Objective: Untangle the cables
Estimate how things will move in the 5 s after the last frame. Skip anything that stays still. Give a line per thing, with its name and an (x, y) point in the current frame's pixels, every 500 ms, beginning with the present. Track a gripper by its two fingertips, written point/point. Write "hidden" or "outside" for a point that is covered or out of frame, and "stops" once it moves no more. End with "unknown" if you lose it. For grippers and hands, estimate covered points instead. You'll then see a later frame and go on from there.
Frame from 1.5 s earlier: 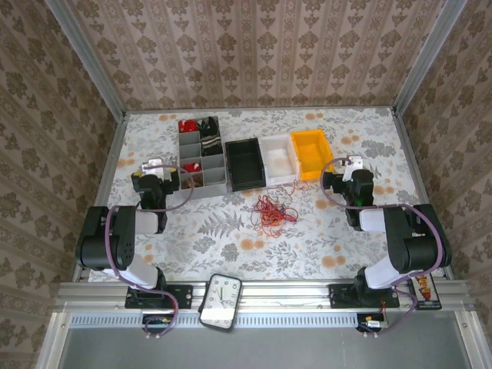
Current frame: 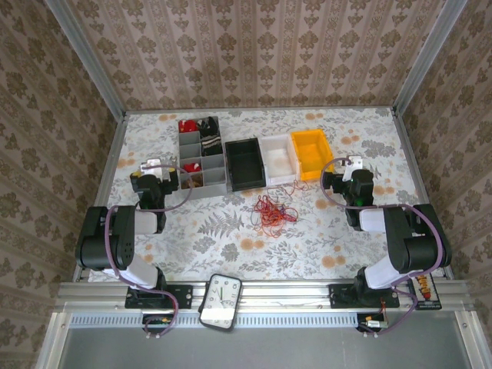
red cable: (293, 188) (293, 188) (293, 188) (293, 188) (293, 188) (292, 188) (292, 189) (291, 190) (295, 177) (302, 162) (308, 146)
robot's left gripper: (141, 172)/(168, 169) (141, 172)/(168, 170) (141, 173)/(168, 171) (141, 173)/(168, 171) (146, 167)/(174, 167) (225, 155)/(252, 162) (236, 171)/(260, 178) (237, 174)/(260, 182) (248, 188)/(268, 202) (252, 190)/(271, 205) (247, 183)/(266, 197)
robot's right gripper: (328, 169)/(354, 169) (328, 169)/(354, 169) (328, 169)/(354, 169) (328, 169)/(354, 169) (331, 159)/(352, 160) (287, 174)/(307, 170) (286, 189)/(305, 189) (286, 190)/(297, 189) (293, 183)/(294, 183) (318, 144)/(318, 144) (326, 141)/(327, 141)

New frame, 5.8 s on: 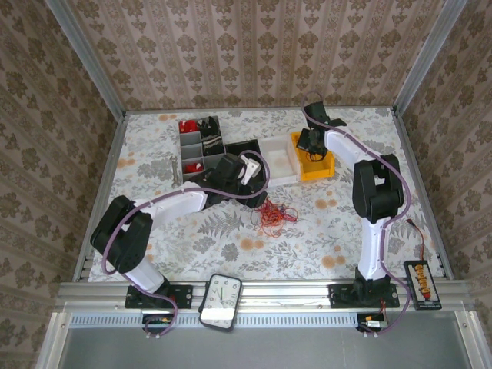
red cable: (280, 212) (280, 212) (280, 212) (281, 212) (284, 210) (291, 204) (311, 195) (336, 185) (331, 155) (316, 146) (311, 151)
red cable: (274, 210) (274, 210) (274, 210) (275, 211) (279, 210) (282, 209) (284, 208) stops
red cable: (270, 208) (270, 208) (270, 208) (271, 209) (276, 209) (280, 209) (282, 207) stops
orange cable: (271, 219) (271, 219) (271, 219) (272, 220) (275, 218) (278, 216) stops
robot's left gripper: (241, 182)/(262, 194) (241, 183)/(262, 196) (246, 192)/(263, 206) (253, 195)/(269, 210) (265, 202)/(274, 211) (270, 207)/(271, 207) (275, 201)/(275, 201) (254, 207)/(254, 207) (248, 182)/(258, 188) (211, 178)/(225, 178) (204, 177)/(219, 176)
robot's right gripper: (308, 147)/(309, 147) (309, 144)/(322, 149) (285, 198)/(298, 197) (294, 213)/(300, 212) (300, 207)/(300, 207) (320, 195)/(320, 195) (346, 191)/(346, 192) (372, 183)/(372, 184) (371, 155)/(371, 156) (341, 135)/(342, 135) (337, 139)/(338, 139)

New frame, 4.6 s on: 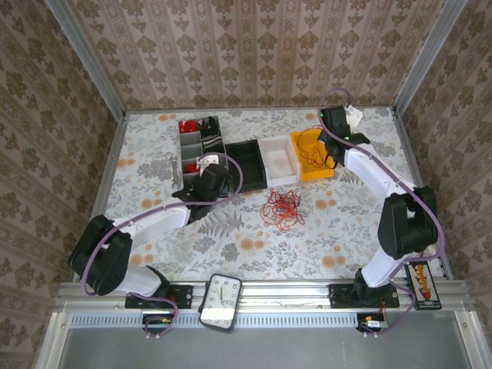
robot's left gripper: (207, 177)/(222, 177) (205, 177)/(219, 176) (207, 179)/(222, 178) (218, 176)/(234, 177) (224, 174)/(241, 177) (238, 177)/(254, 185) (258, 183)/(271, 193) (249, 185)/(261, 193) stops
robot's right gripper: (338, 134)/(339, 134) (335, 141)/(335, 142) (319, 148)/(319, 148) (317, 152)/(317, 152) (312, 150)/(320, 152) (318, 149)/(331, 153) (291, 194)/(301, 193) (284, 184)/(293, 183) (279, 194)/(286, 193) (281, 194)/(288, 193) (284, 197)/(291, 197)

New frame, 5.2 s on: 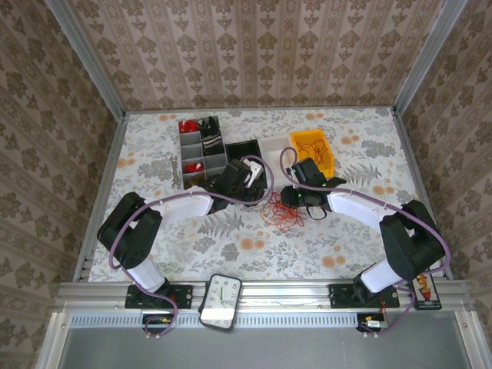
red cable: (285, 206) (284, 208) (287, 207) (292, 202) (296, 202) (297, 201) (298, 197) (300, 195) (301, 193) (304, 192) (310, 192)
red cable: (284, 204) (283, 207) (285, 207) (290, 204) (293, 204) (294, 202) (294, 200) stops
orange cable: (281, 214) (281, 216) (283, 213) (289, 207) (291, 209) (291, 210) (290, 207) (288, 205) (285, 204) (281, 203) (272, 202)
dark blue cable: (281, 208) (282, 210) (285, 209) (290, 209) (294, 212) (294, 212) (294, 211) stops
robot's left gripper: (245, 184)/(259, 191) (245, 184)/(259, 191) (251, 187)/(265, 197) (258, 188)/(271, 200) (272, 185)/(284, 200) (277, 181)/(288, 196) (275, 185)/(287, 201) (282, 192)/(292, 206) (295, 194)/(296, 195) (278, 195)/(278, 195) (258, 205)/(259, 205)
robot's right gripper: (284, 198)/(291, 197) (282, 198)/(288, 197) (284, 195)/(284, 195) (291, 182)/(291, 182) (289, 184)/(290, 184) (289, 180)/(290, 180) (294, 175)/(294, 175) (297, 171)/(298, 171) (302, 169)/(303, 169) (333, 177)/(334, 178) (350, 185)/(351, 185)

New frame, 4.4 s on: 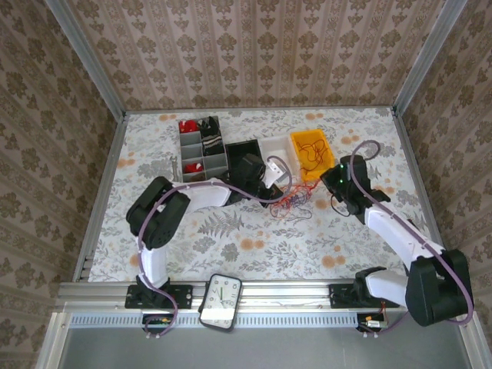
red cable: (303, 191) (309, 192) (315, 193) (322, 194) (330, 196) (331, 195) (330, 195) (328, 193) (327, 192) (334, 194) (338, 195)
red cable: (291, 198) (292, 199) (292, 200) (294, 201) (302, 200) (304, 201) (306, 201) (311, 201) (316, 201) (284, 203) (262, 206)
orange cable: (283, 203) (274, 202) (265, 202) (252, 195) (238, 181) (251, 199) (265, 215) (263, 215) (262, 215) (259, 216) (257, 216)
dark blue cable: (296, 207) (296, 208) (297, 209) (301, 209) (315, 209) (315, 211) (316, 212) (318, 214) (320, 215) (303, 209) (295, 206)
robot's left gripper: (282, 194)/(282, 194) (260, 204)/(260, 204) (246, 202)/(247, 202) (245, 195)/(245, 195) (221, 182)/(221, 183) (252, 200)/(254, 202) (258, 182)/(272, 199) (302, 194)/(310, 212) (312, 203)/(312, 204) (286, 202)/(286, 202) (253, 201)/(253, 201)
robot's right gripper: (327, 174)/(327, 175) (351, 184)/(351, 184) (349, 186)/(349, 187) (349, 186)/(349, 187) (361, 192)/(362, 193) (354, 186)/(354, 186) (350, 184)/(350, 184) (344, 185)/(344, 186) (340, 183)/(341, 183) (355, 178)/(356, 179) (371, 184)/(372, 184)

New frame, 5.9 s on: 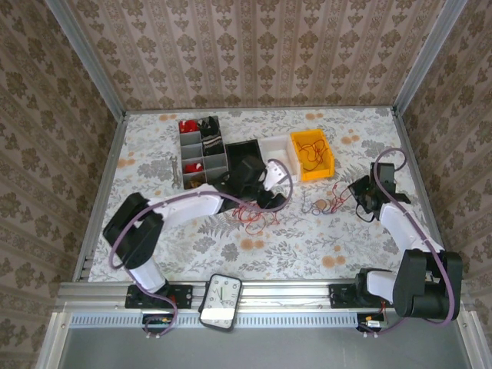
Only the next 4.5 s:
red cable: (336, 198) (326, 194) (317, 190) (319, 186) (329, 169) (326, 154) (312, 149) stops
dark blue cable: (304, 205) (299, 207) (294, 208) (289, 209) (276, 209) (268, 208) stops
robot's left gripper: (271, 182)/(285, 199) (295, 195)/(304, 211) (300, 197)/(307, 209) (302, 201)/(302, 201) (275, 205)/(275, 205) (270, 174)/(282, 184) (227, 160)/(242, 163) (223, 178)/(238, 183) (225, 194)/(238, 199) (200, 187)/(218, 189)
robot's right gripper: (356, 190)/(357, 190) (338, 193)/(338, 193) (335, 180)/(335, 181) (344, 177)/(344, 178) (378, 177)/(378, 178) (335, 136)/(335, 136) (316, 132)/(324, 137) (312, 135)/(321, 139) (271, 173)/(281, 173) (249, 210)/(259, 204)

